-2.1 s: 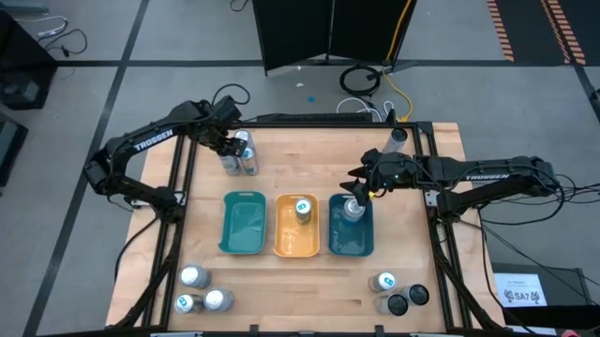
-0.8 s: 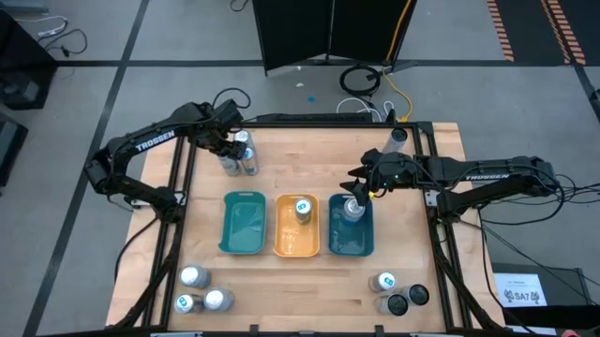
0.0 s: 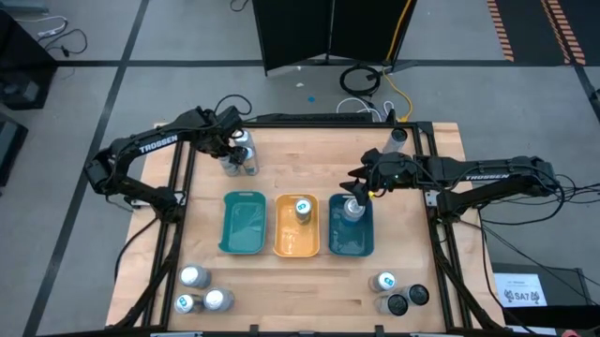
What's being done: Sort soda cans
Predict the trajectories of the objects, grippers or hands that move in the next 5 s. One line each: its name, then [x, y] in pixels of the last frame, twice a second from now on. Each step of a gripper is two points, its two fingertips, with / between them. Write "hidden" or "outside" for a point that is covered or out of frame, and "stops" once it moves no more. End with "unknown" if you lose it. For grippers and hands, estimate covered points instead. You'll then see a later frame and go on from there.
slim can with black top: [229, 163] [227, 165] [224, 167] [222, 168] [235, 188] [232, 198] [234, 203] stops
robot's left gripper: [217, 152]/[235, 158] [219, 153]/[232, 158] [208, 151]/[223, 154] [206, 164]/[218, 165] [218, 182]/[230, 183] [216, 190]/[231, 193] [221, 195]/[237, 199] [224, 196]/[240, 200] [225, 197]/[241, 201] [224, 196]/[244, 202] [215, 195]/[236, 199]
robot's right gripper: [339, 185]/[347, 175] [339, 185]/[347, 175] [339, 185]/[347, 175] [340, 188]/[346, 177] [340, 188]/[346, 177] [340, 190]/[346, 178] [340, 190]/[346, 178] [340, 194]/[346, 181] stops

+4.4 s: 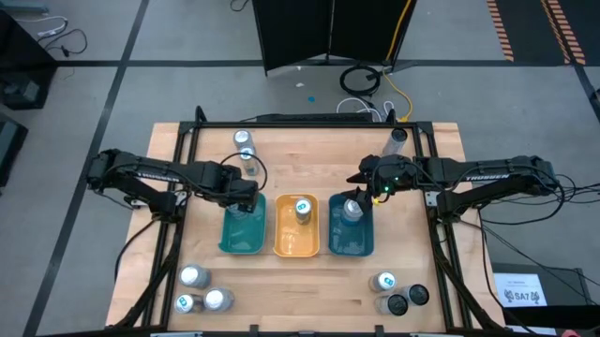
robot's left gripper: [224, 196]/[243, 202] [219, 196]/[240, 200] [214, 188]/[234, 193] [211, 168]/[229, 177] [214, 148]/[228, 165] [201, 150]/[215, 167] [191, 153]/[204, 169] [189, 154]/[203, 169] [191, 153]/[205, 167] [192, 152]/[207, 165] [195, 148]/[210, 161]
robot's right gripper: [340, 194]/[346, 182] [343, 197]/[348, 185] [340, 196]/[346, 184] [324, 176]/[329, 166] [275, 173]/[284, 160] [249, 169]/[257, 155] [244, 166]/[253, 153] [264, 178]/[272, 164] [280, 173]/[286, 162] [292, 163]/[297, 152] [284, 151]/[290, 142]

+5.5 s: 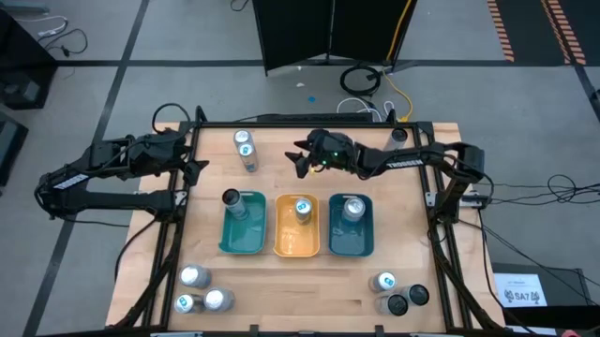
slim silver can with blue tab: [247, 157] [247, 157] [247, 157] [247, 157] [247, 157] [249, 153] [267, 148] [287, 168] [286, 186] [284, 196] [283, 201]
robot's right gripper: [286, 152]/[294, 143] [284, 153]/[295, 140] [256, 162]/[265, 146] [242, 157]/[251, 142] [242, 155]/[250, 144] [245, 153]/[250, 144] [264, 147]/[271, 137] [282, 167]/[290, 156] [282, 186]/[288, 174] [280, 198]/[285, 185] [280, 203]/[285, 190]

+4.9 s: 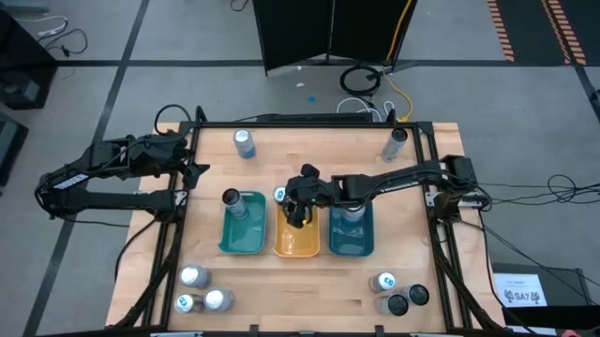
robot's right gripper: [280, 202]/[284, 190] [281, 207]/[287, 192] [281, 204]/[287, 189] [267, 180]/[275, 166] [264, 152]/[273, 141] [262, 150]/[273, 139] [257, 123]/[270, 109] [245, 131]/[261, 118] [244, 146]/[258, 130] [239, 143]/[253, 127] [238, 141]/[252, 126]

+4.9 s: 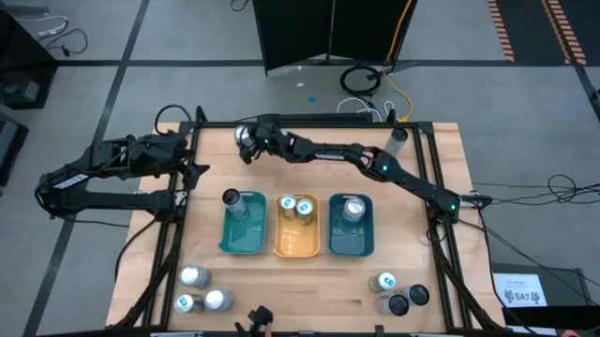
wide silver-blue can: [244, 139] [246, 135] [253, 127] [263, 116] [310, 156] [352, 198] [349, 223] [346, 222] [343, 218] stops
robot's right gripper: [238, 141]/[252, 126] [239, 135]/[252, 123] [240, 135]/[250, 125] [252, 119]/[264, 106] [317, 152]/[333, 135] [340, 201]/[358, 187] [339, 222]/[355, 213] [338, 221]/[353, 212] [333, 215]/[348, 206] stops

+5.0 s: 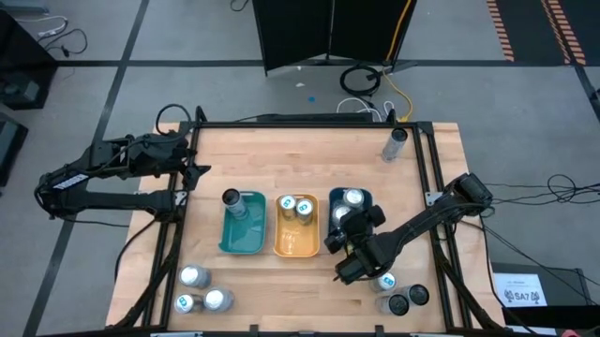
slim silver can with blue tab: [382, 282] [382, 282] [382, 282] [382, 282] [382, 282] hidden hidden hidden hidden [331, 248] [308, 229]
robot's left gripper: [199, 152]/[212, 167] [199, 152]/[212, 167] [201, 150]/[215, 163] [211, 159]/[221, 173] [218, 160]/[231, 173] stops
robot's right gripper: [331, 218]/[350, 206] [328, 207]/[350, 193] [338, 234]/[352, 213] [377, 254]/[392, 234] [382, 265]/[398, 248] [373, 279]/[390, 263] [379, 287]/[394, 271] [381, 285]/[392, 274] [367, 279]/[378, 268] [339, 247]/[347, 235] [312, 230]/[321, 218]

